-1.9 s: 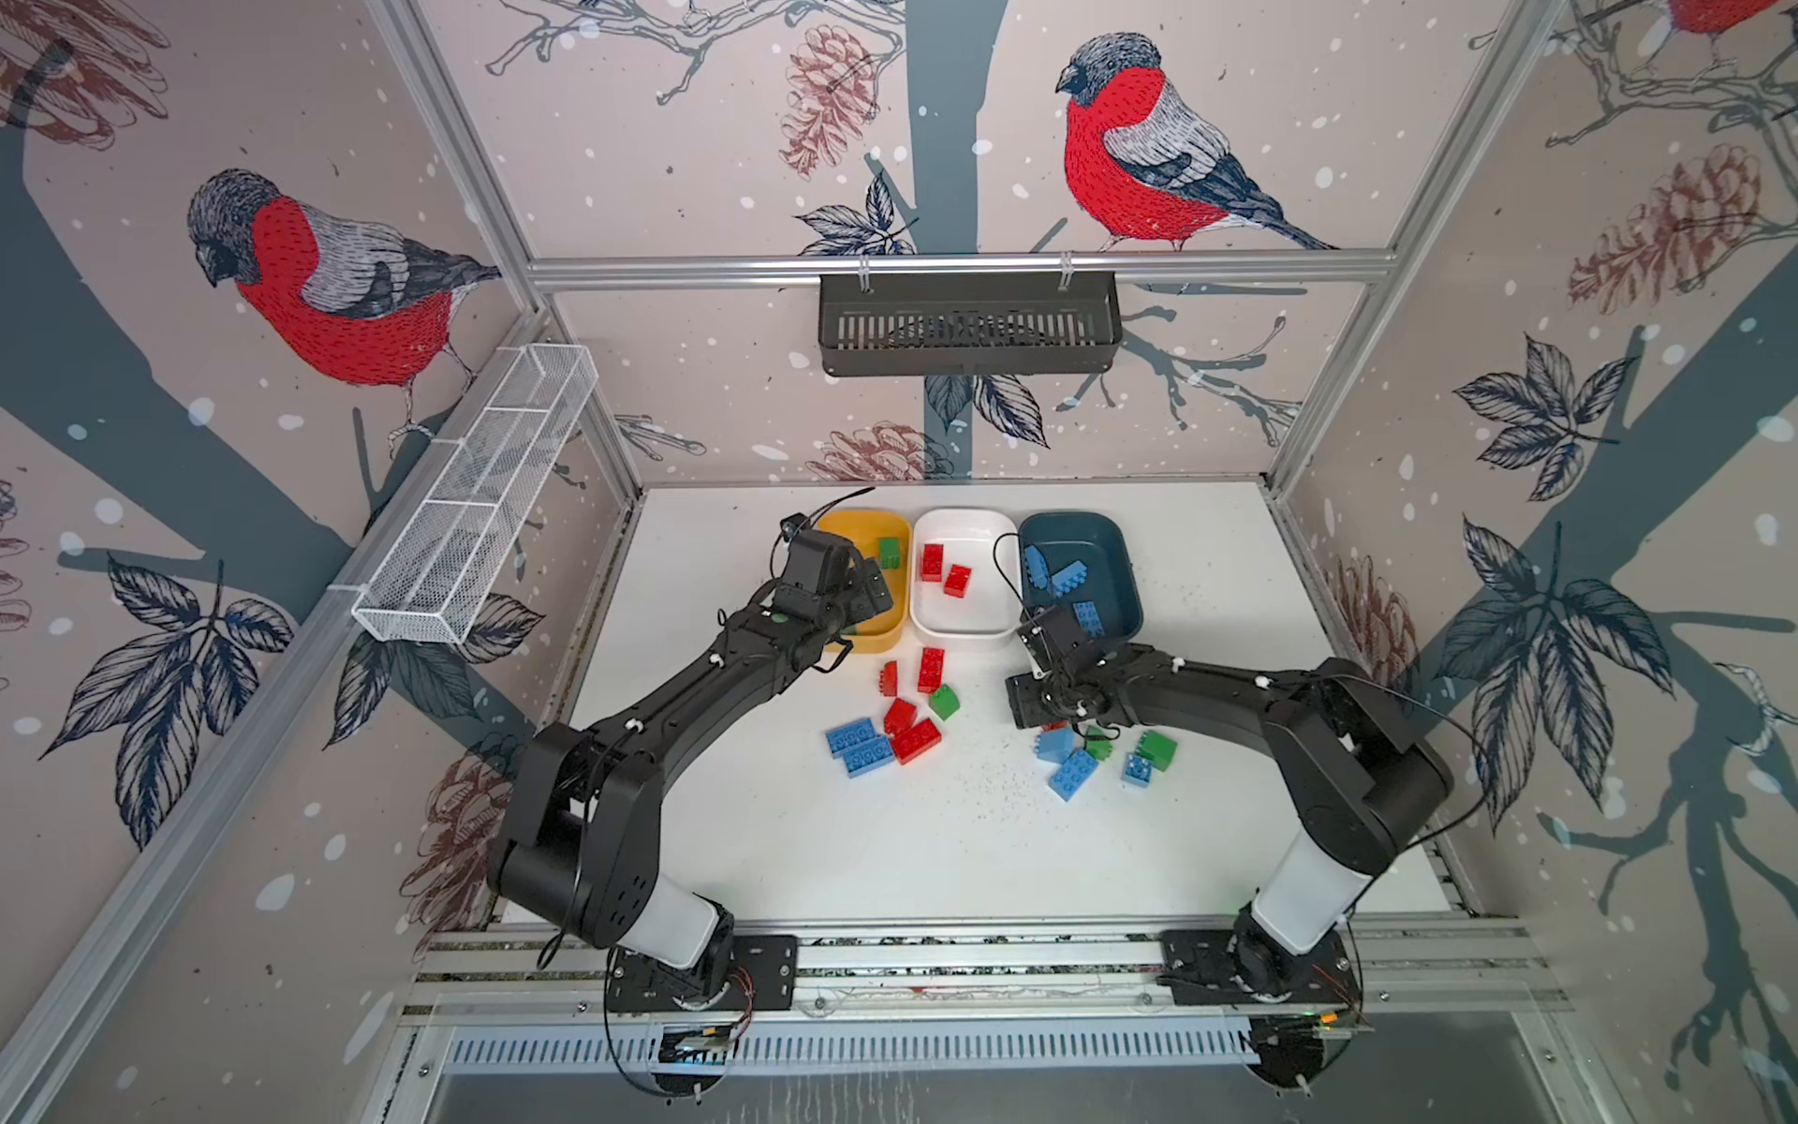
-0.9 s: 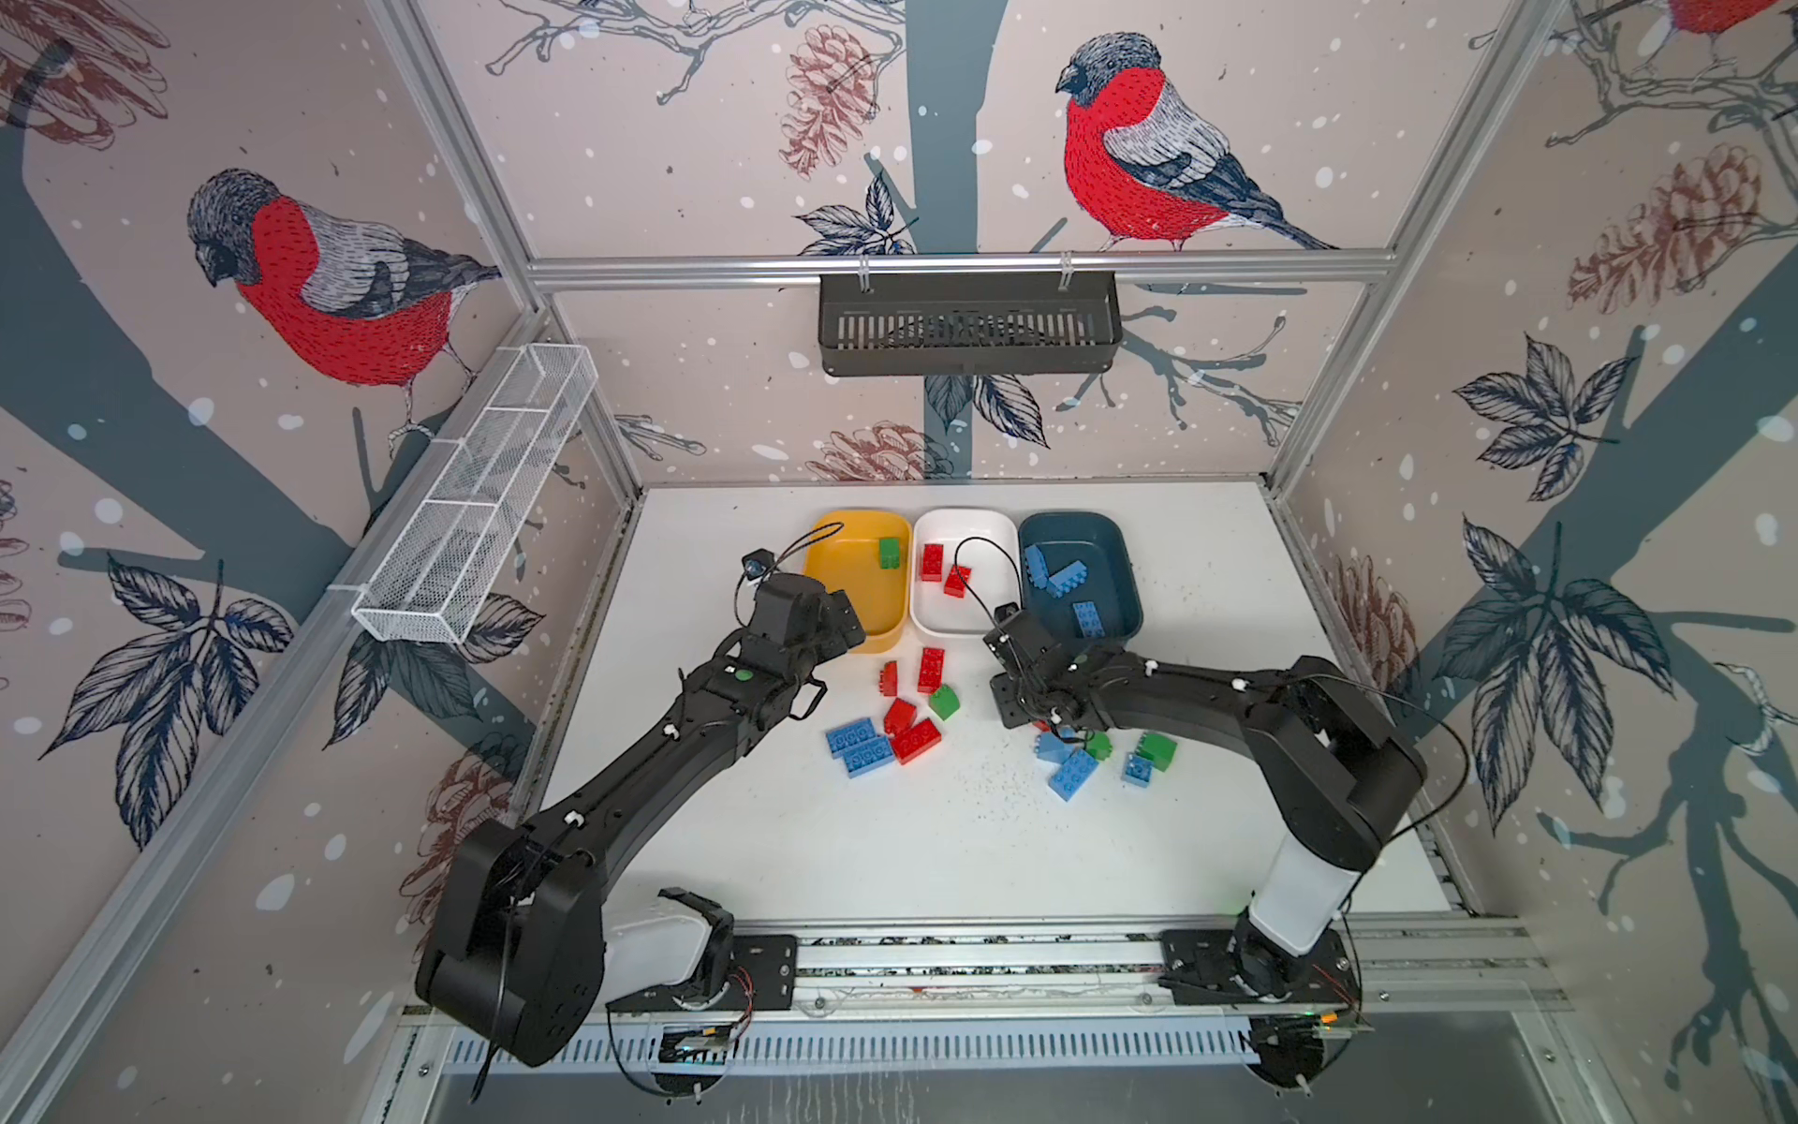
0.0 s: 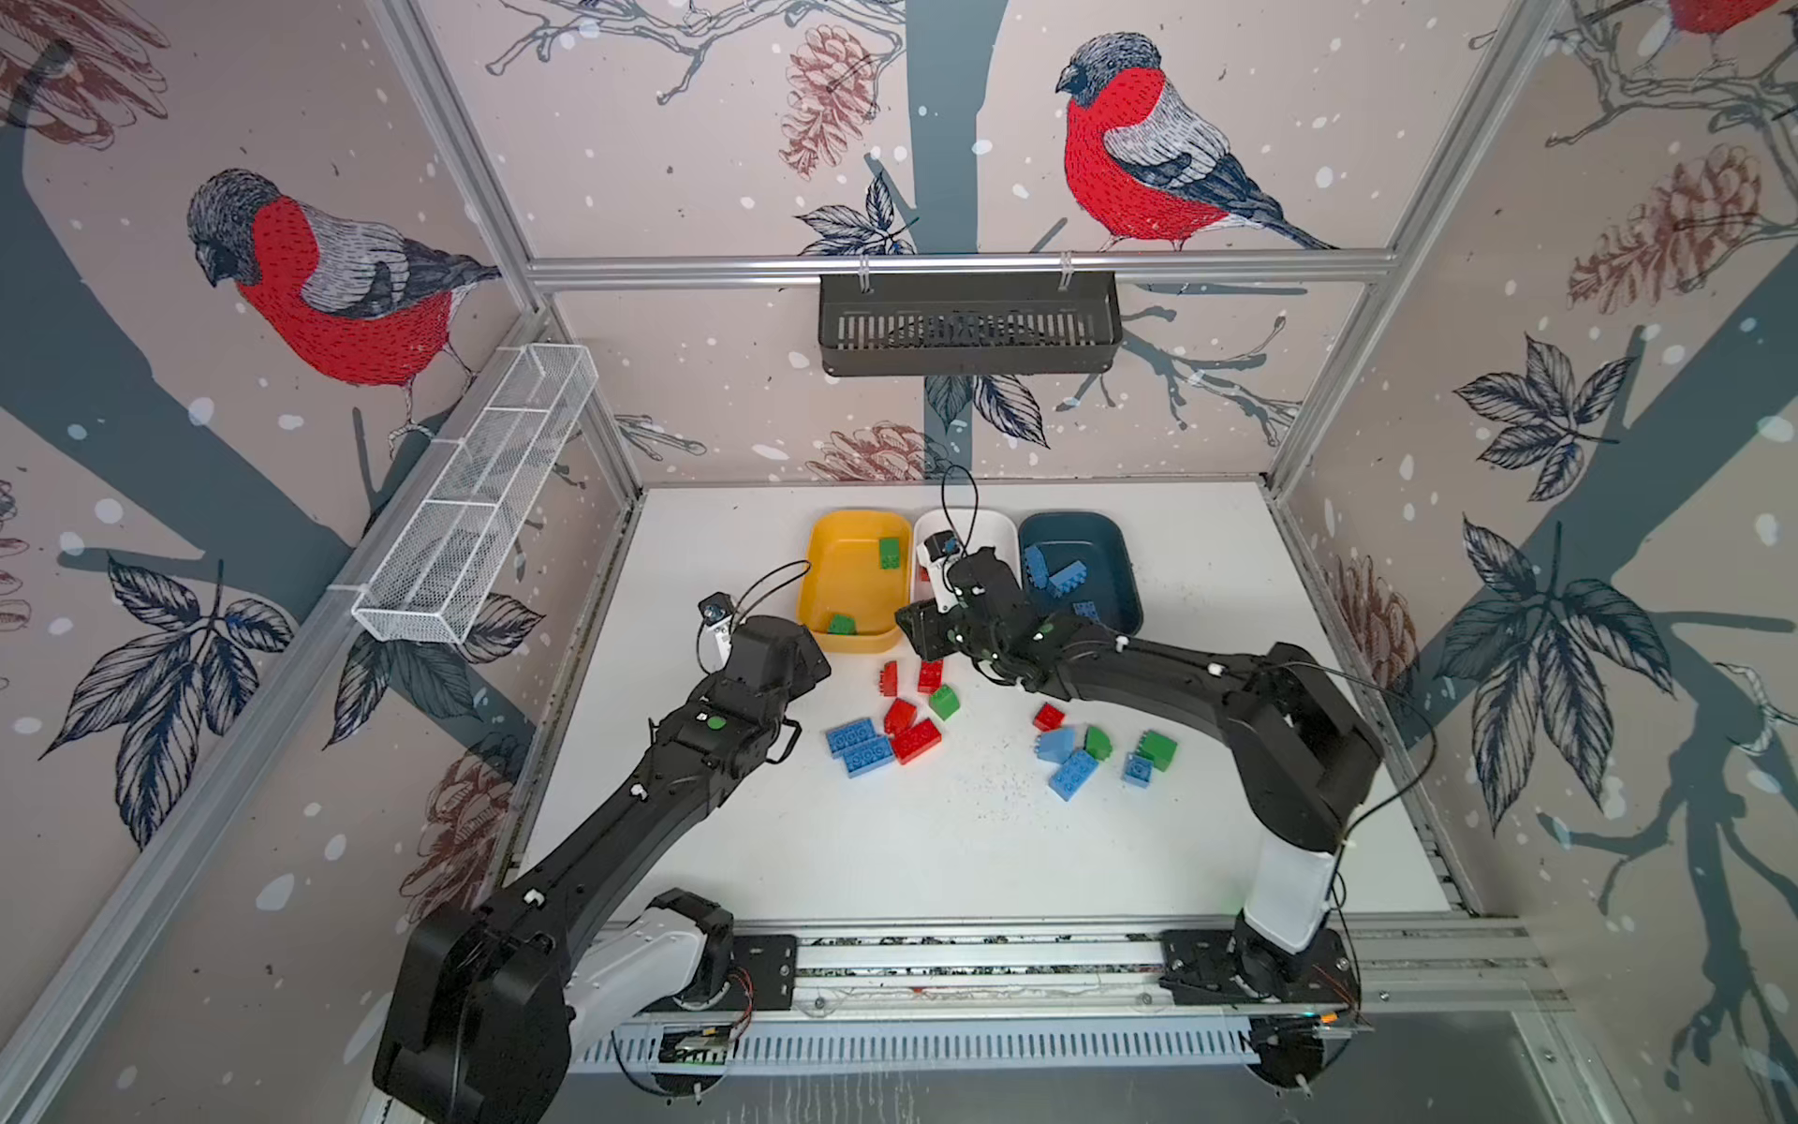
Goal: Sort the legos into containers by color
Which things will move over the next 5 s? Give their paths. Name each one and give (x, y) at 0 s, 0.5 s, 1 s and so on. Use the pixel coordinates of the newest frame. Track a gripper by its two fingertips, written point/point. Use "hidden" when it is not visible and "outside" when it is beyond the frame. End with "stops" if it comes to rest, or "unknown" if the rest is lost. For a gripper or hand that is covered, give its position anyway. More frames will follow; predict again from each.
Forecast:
red rectangular brick: (930, 669) (930, 669) hidden hidden (930, 663) (940, 634) (965, 587) (982, 571) stops
left gripper: (812, 638)/(829, 674) (809, 649)/(826, 686) (825, 645)/(842, 686) (833, 646)/(850, 688) (853, 654)/(866, 696) (886, 656)/(894, 700) (910, 653)/(916, 698) (913, 656)/(920, 697) (909, 664)/(917, 697) (910, 660)/(918, 688) (931, 617)/(936, 645)
right gripper: (899, 615)/(916, 652) (848, 579)/(865, 613) (907, 643)/(919, 688) (912, 660)/(921, 702) (920, 668)/(930, 708) (934, 650)/(944, 691) (960, 600)/(961, 640) (969, 587)/(972, 629) (963, 606)/(976, 653) (1000, 643)/(1013, 694) (1047, 643)/(1057, 691)

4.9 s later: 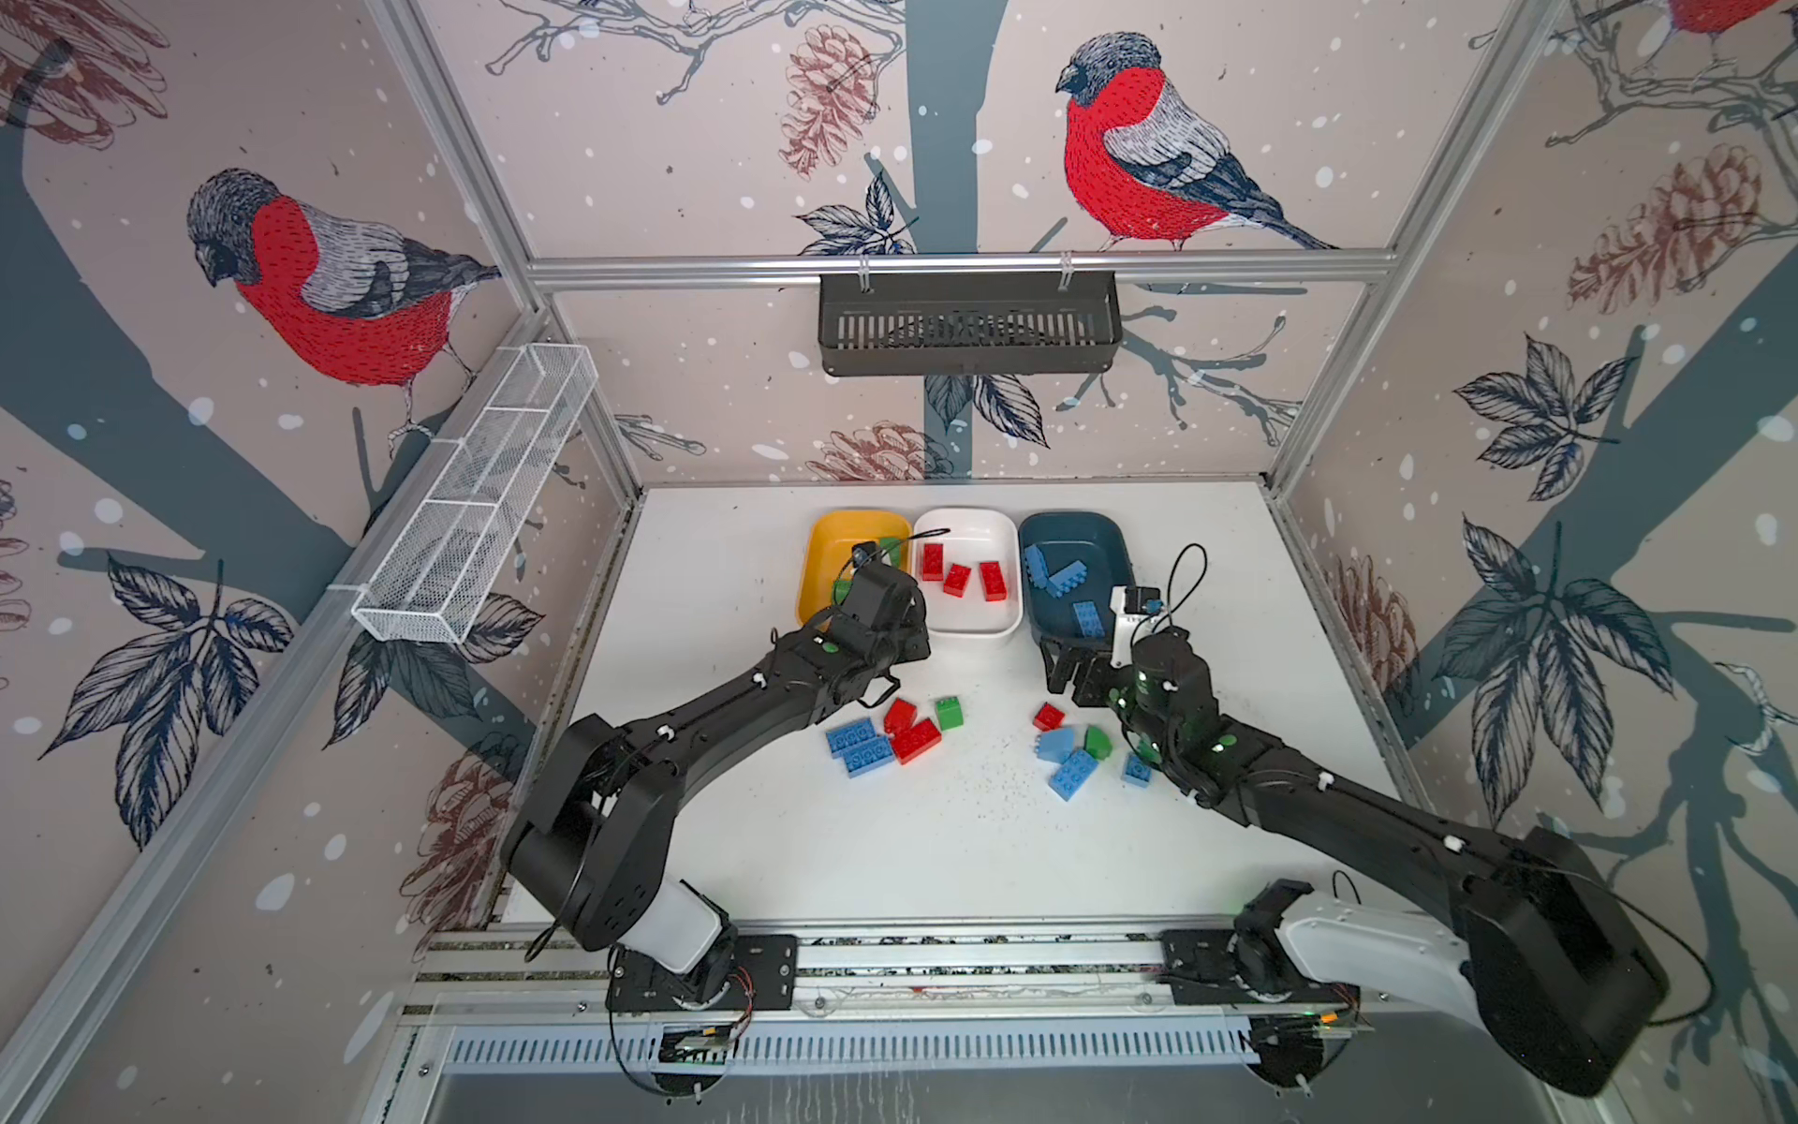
short blue brick: (1056, 745) (1056, 745) (1056, 745) (1056, 745) hidden hidden hidden (1041, 701) (1065, 643) hidden (1053, 615)
left gripper: (921, 627)/(927, 655) (969, 576)/(972, 604) (989, 551)/(989, 590) (972, 568)/(975, 613) (958, 574)/(960, 621) (950, 579)/(953, 625) (943, 584)/(945, 629) (945, 599)/(948, 643) (963, 630)/(965, 674) (979, 665)/(980, 706) (983, 688)/(980, 724)
right gripper: (1042, 643)/(1053, 691) (1065, 641)/(1073, 688) (1073, 660)/(1082, 708) (1048, 711)/(1059, 759) (1030, 726)/(1044, 774) (1022, 738)/(1036, 786) (1013, 751)/(1027, 798) (1032, 708)/(1048, 753) (1068, 632)/(1079, 673) (1083, 589)/(1087, 629) (1080, 579)/(1079, 624)

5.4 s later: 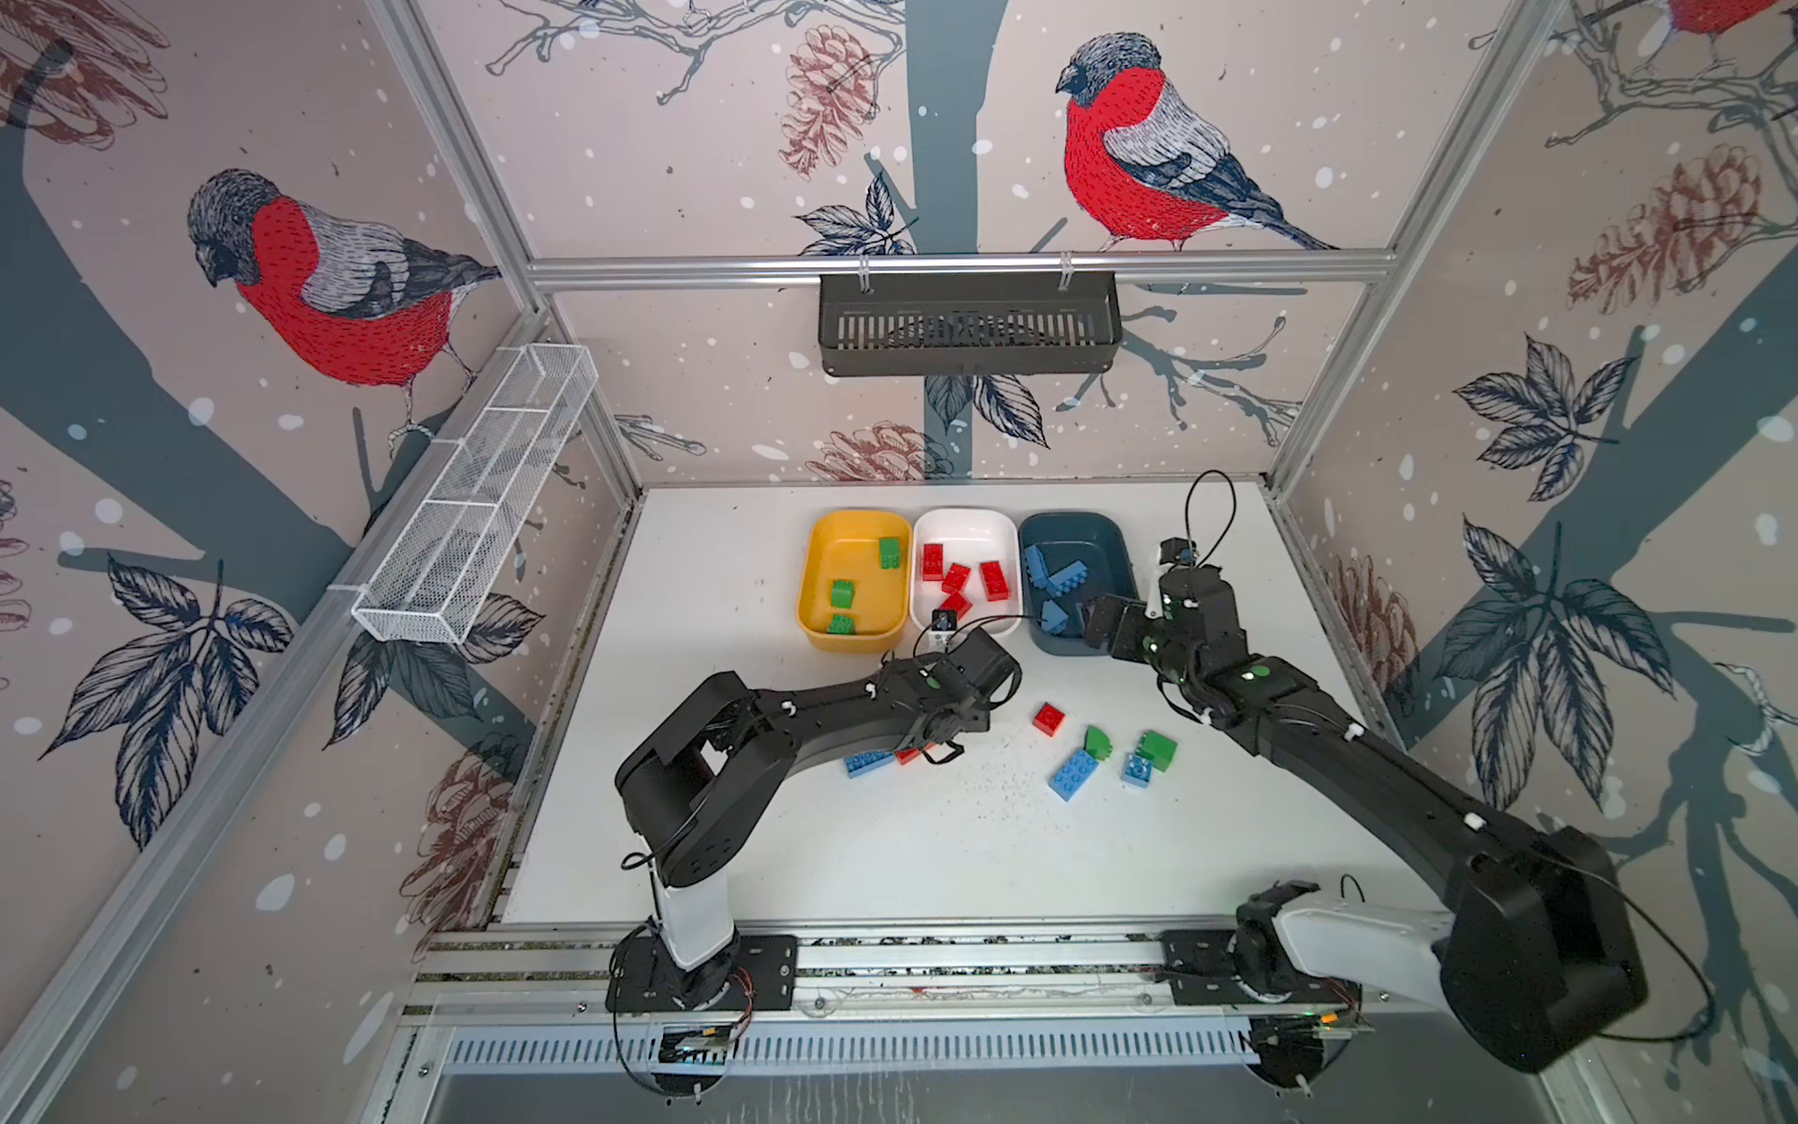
left gripper: (983, 700)/(978, 731) (986, 705)/(980, 736) (983, 697)/(978, 728) (953, 643)/(948, 674) (923, 588)/(917, 619) (900, 545)/(898, 577) (900, 551)/(907, 588) (890, 565)/(900, 604) (867, 597)/(879, 636) (837, 649)/(851, 688) (837, 674)/(851, 714)
right gripper: (1087, 601)/(1090, 646) (1098, 610)/(1096, 655) (1104, 621)/(1098, 669) (1099, 641)/(1095, 689) (1094, 661)/(1092, 709) (1089, 686)/(1089, 733) (1085, 714)/(1086, 759) (1080, 721)/(1082, 766) (1019, 680)/(1025, 725) (910, 604)/(927, 646) (851, 576)/(868, 613)

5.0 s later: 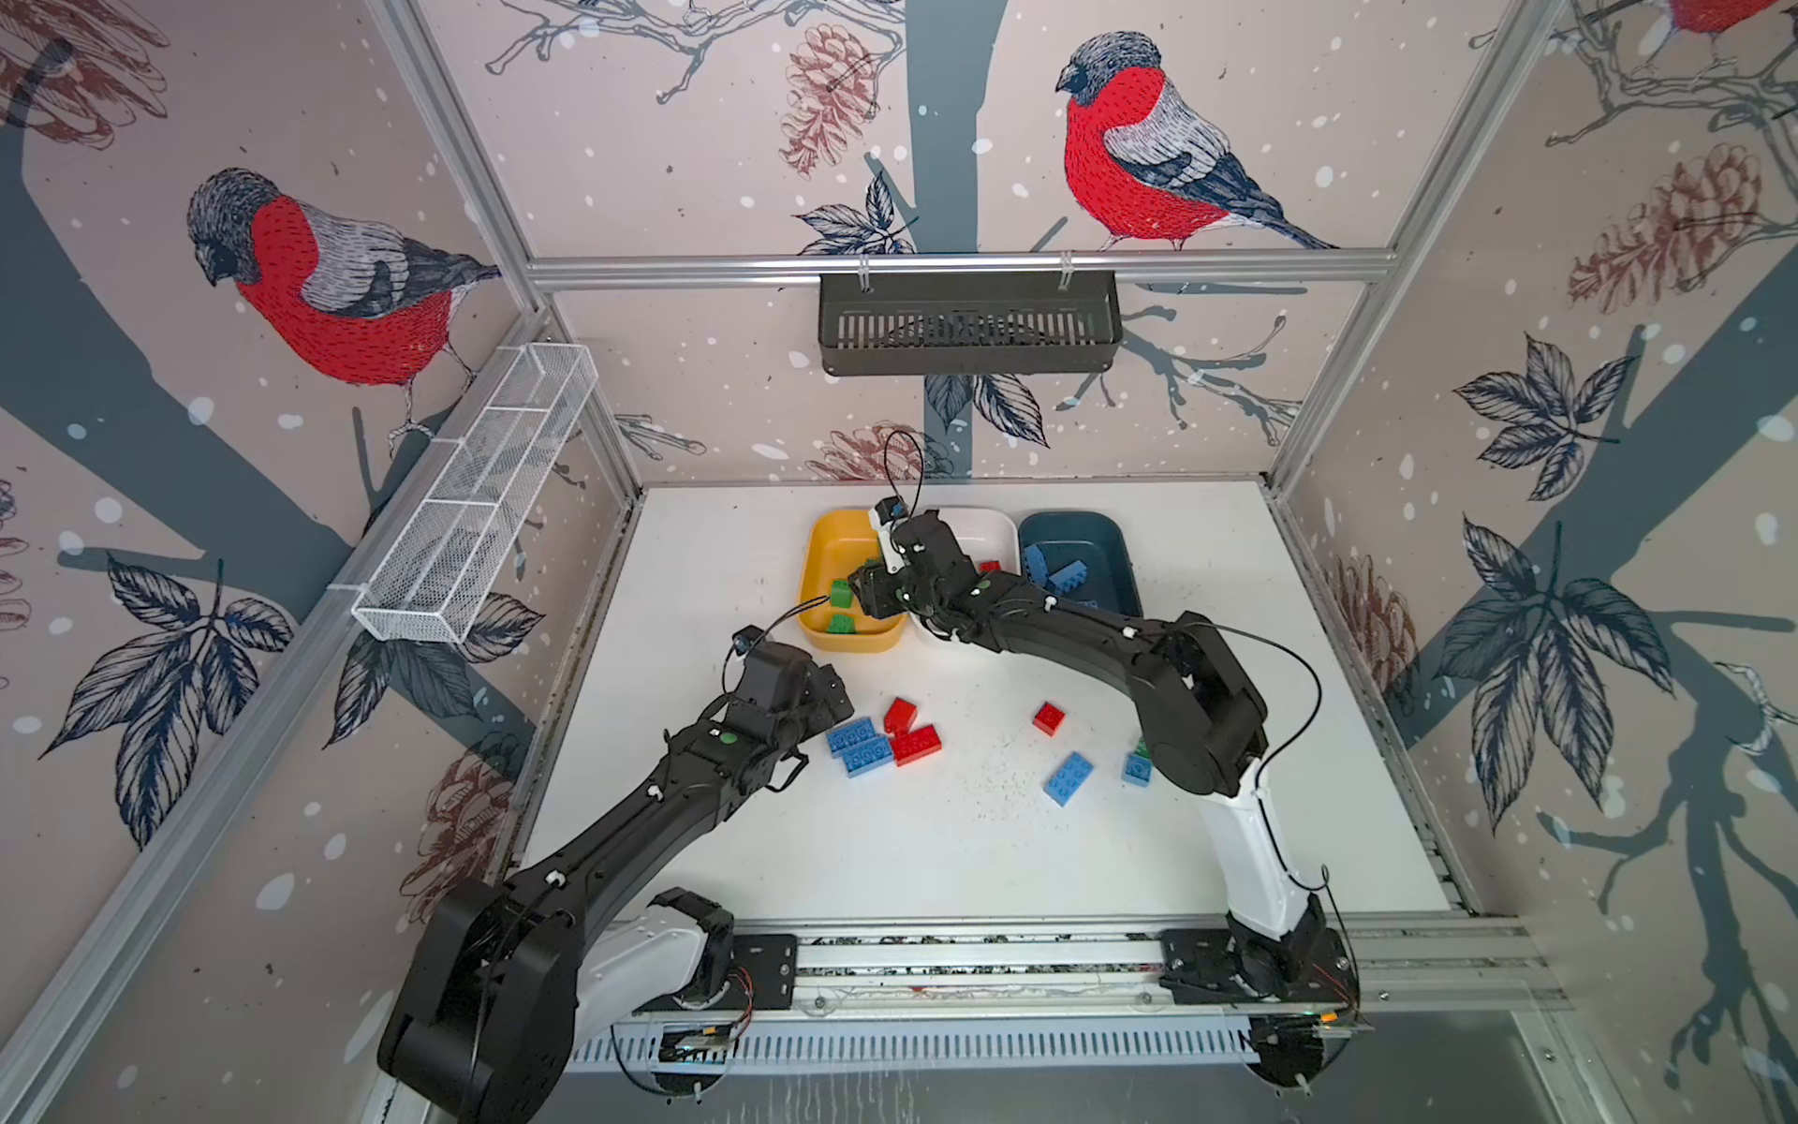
short red brick: (899, 717) (899, 717) (899, 717) hidden hidden hidden hidden hidden (972, 621) stops
left gripper: (837, 674)/(851, 714) (863, 688)/(874, 733) (891, 691)/(896, 733) (916, 683)/(916, 728) (930, 694)/(921, 728) (932, 686)/(927, 717) (956, 620)/(954, 651) (981, 570)/(979, 604) (967, 574)/(968, 619) (941, 590)/(945, 635) (910, 610)/(919, 652)
right gripper: (851, 576)/(868, 613) (871, 576)/(888, 624) (961, 615)/(966, 666) (1028, 613)/(1025, 658) (1034, 613)/(1031, 660) (1046, 625)/(1043, 670) (1060, 646)/(1058, 691) (1043, 673)/(1046, 720) (1015, 701)/(1026, 746) stops

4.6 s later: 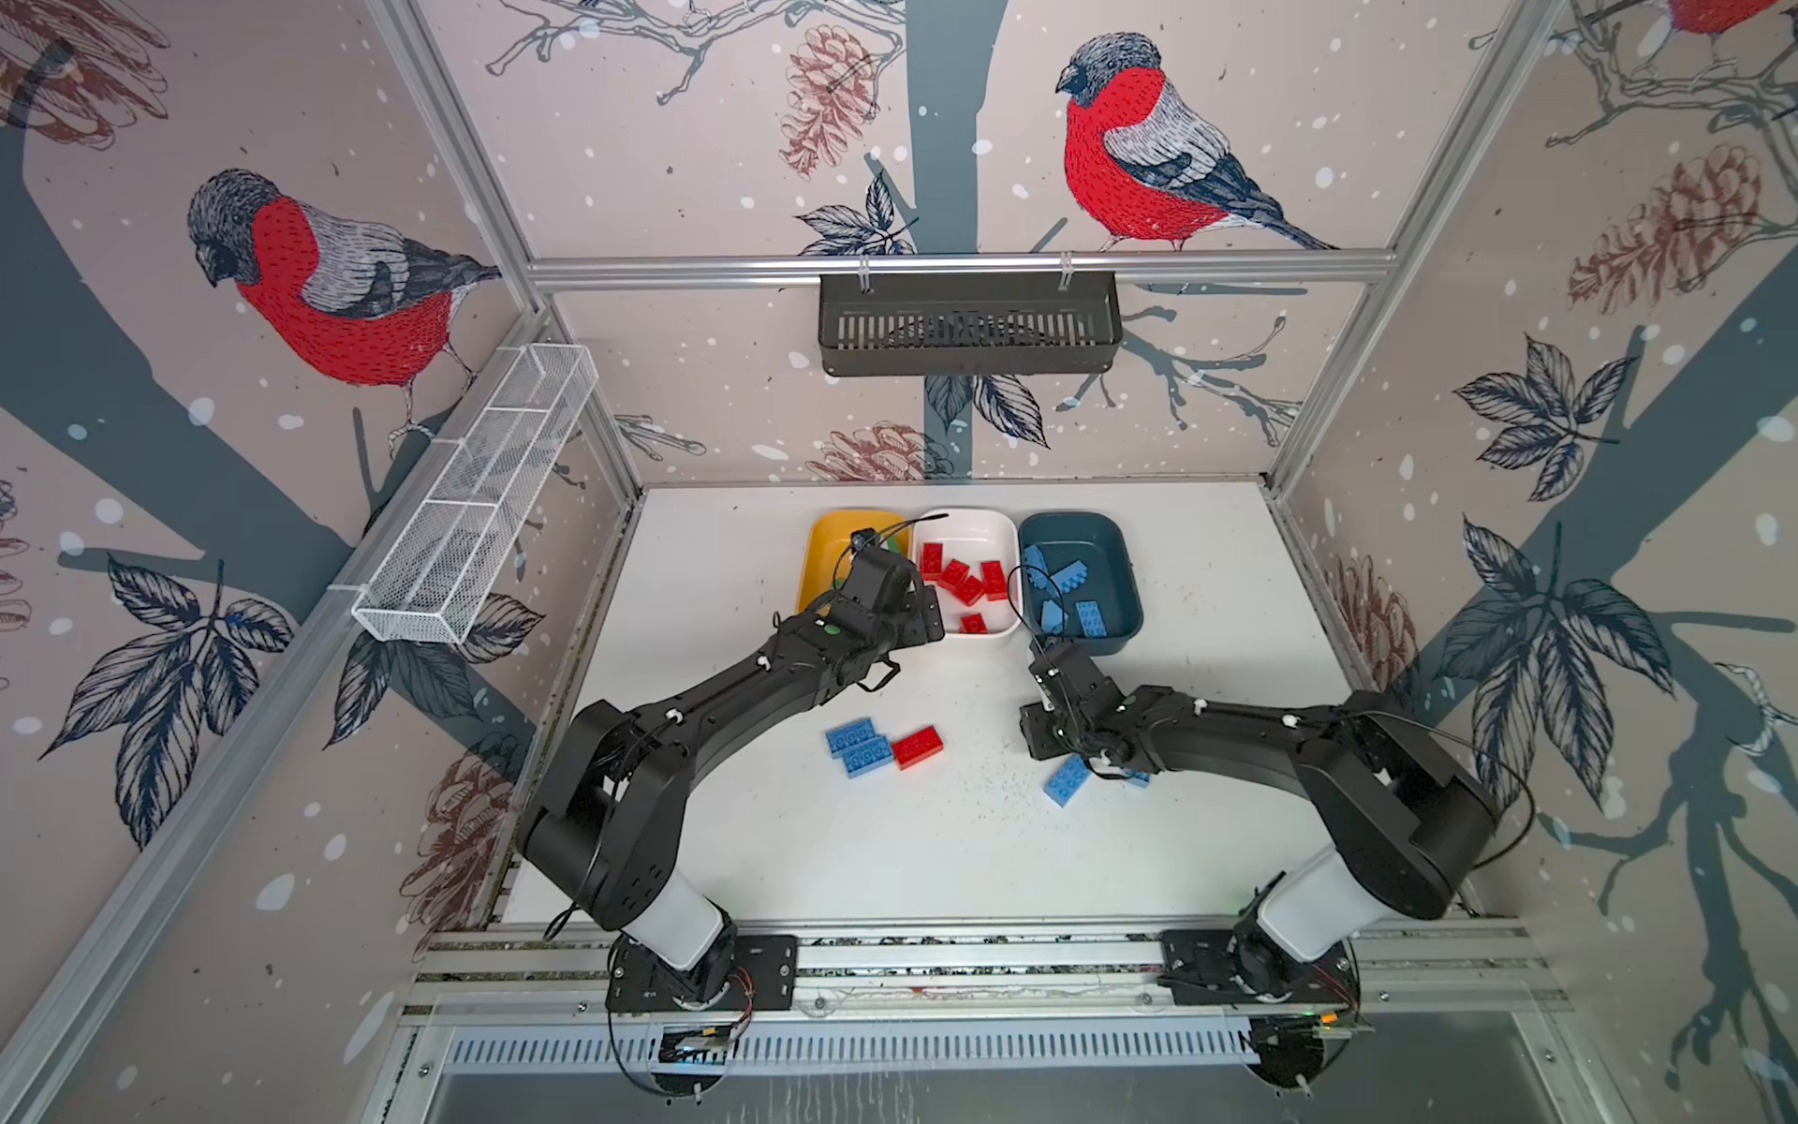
long blue brick: (1068, 778) (1068, 778) (1068, 778) (1068, 778) (1068, 778) (1068, 778) hidden hidden hidden (1023, 666) hidden
left gripper: (935, 593)/(941, 638) (903, 614)/(912, 655) (877, 636)/(888, 673) (875, 654)/(887, 691) (873, 661)/(884, 697) (882, 649)/(893, 686) (878, 656)/(891, 693) (873, 662)/(884, 699) (871, 672)/(882, 709) (878, 700)/(887, 739) (896, 719)/(902, 762)
right gripper: (1023, 711)/(1031, 756) (1017, 701)/(1028, 746) (1001, 658)/(1010, 705) (977, 599)/(980, 645) (975, 603)/(980, 651) (1043, 718)/(1043, 768) (1041, 751)/(1041, 800) (1026, 753)/(1029, 800) (1014, 739)/(1022, 785) (1014, 683)/(1020, 730) (1038, 616)/(1037, 660)

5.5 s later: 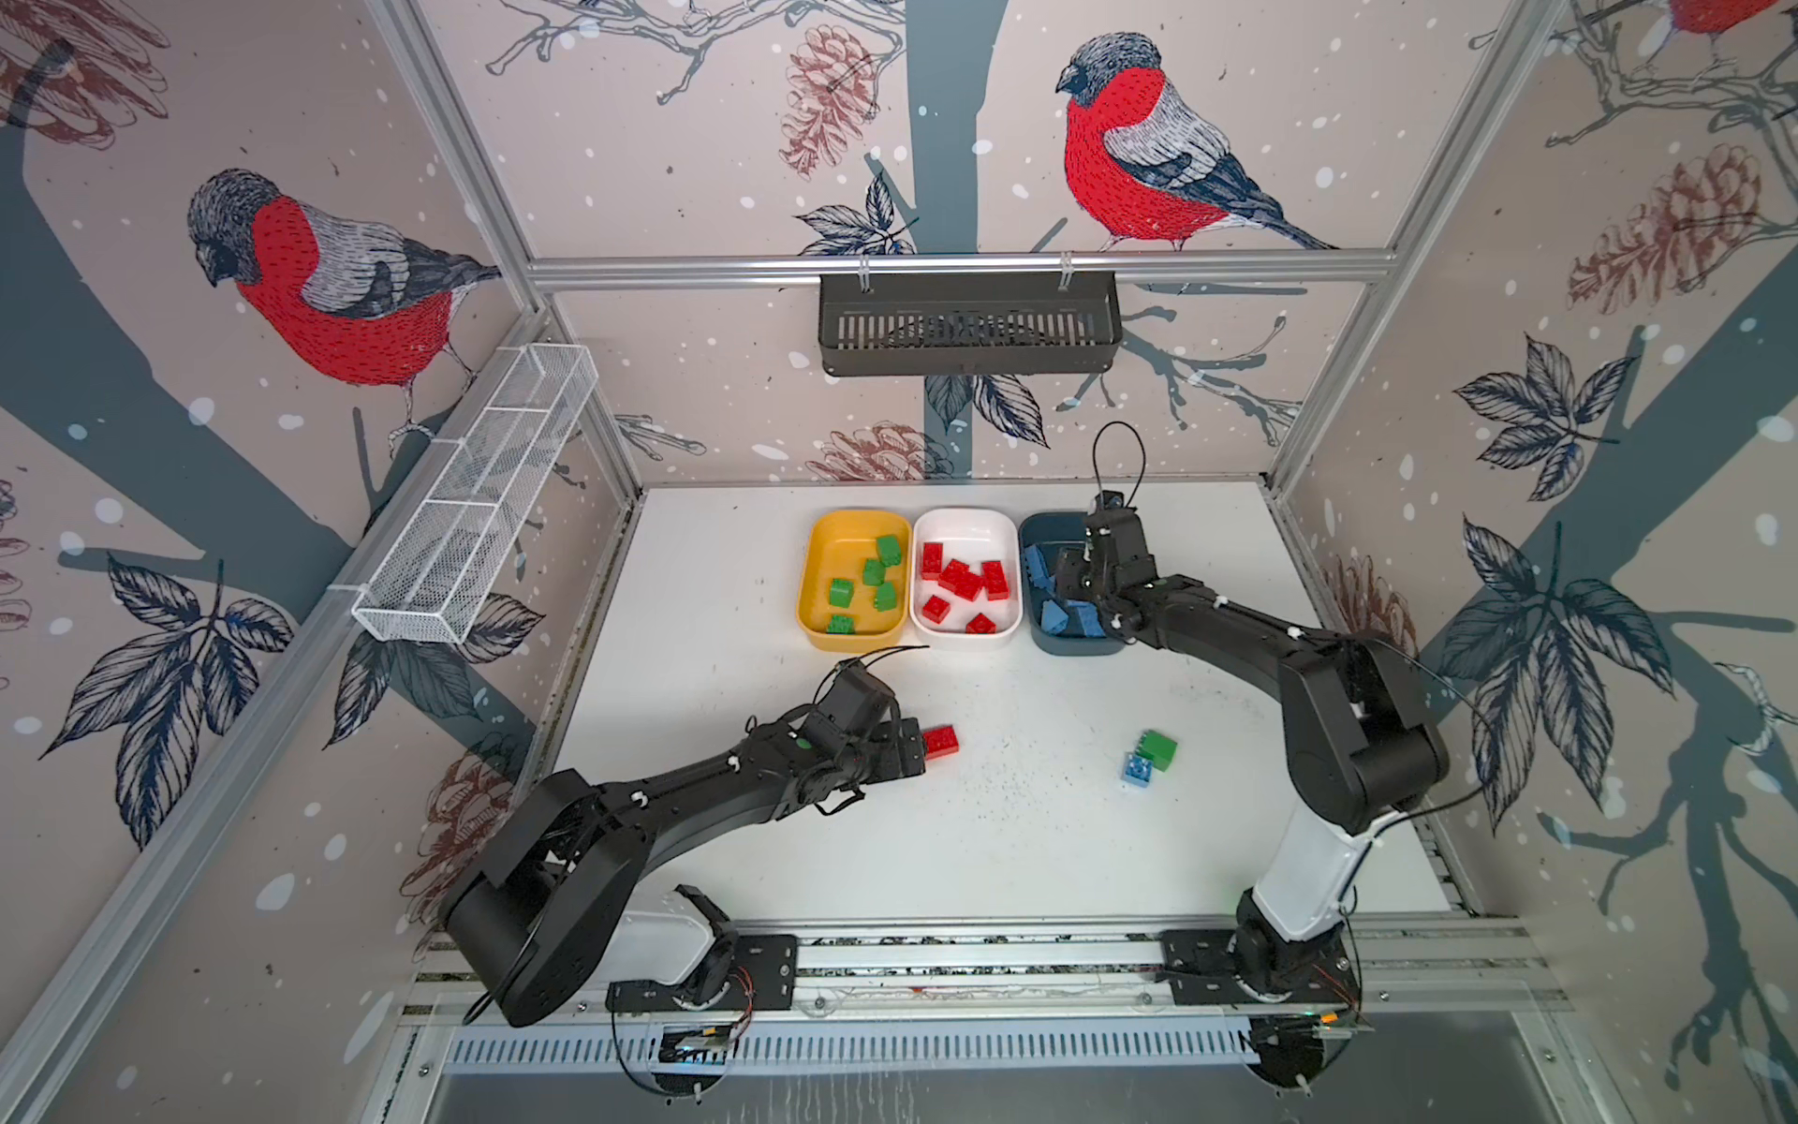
long blue brick: hidden hidden hidden hidden hidden (1025, 627) (1076, 593) (1101, 576) hidden (1098, 587) (1098, 587)
left gripper: (919, 722)/(921, 773) (947, 733)/(944, 784) (954, 744)/(939, 791) (956, 749)/(935, 793) (950, 747)/(933, 787) (1028, 638)/(1011, 677) (1084, 597)/(1071, 636) (1113, 564)/(1105, 601) (1104, 561)/(1100, 602) (1069, 581)/(1061, 625) (1003, 605)/(1002, 652)
right gripper: (1059, 556)/(1056, 599) (1051, 556)/(1048, 604) (1077, 576)/(1072, 623) (1097, 587)/(1091, 635) (1107, 587)/(1101, 635) (1146, 599)/(1132, 643) (1182, 619)/(1165, 664) (1195, 635)/(1179, 681) (1183, 657)/(1168, 704) (1162, 690)/(1145, 736) (1148, 715)/(1134, 760)

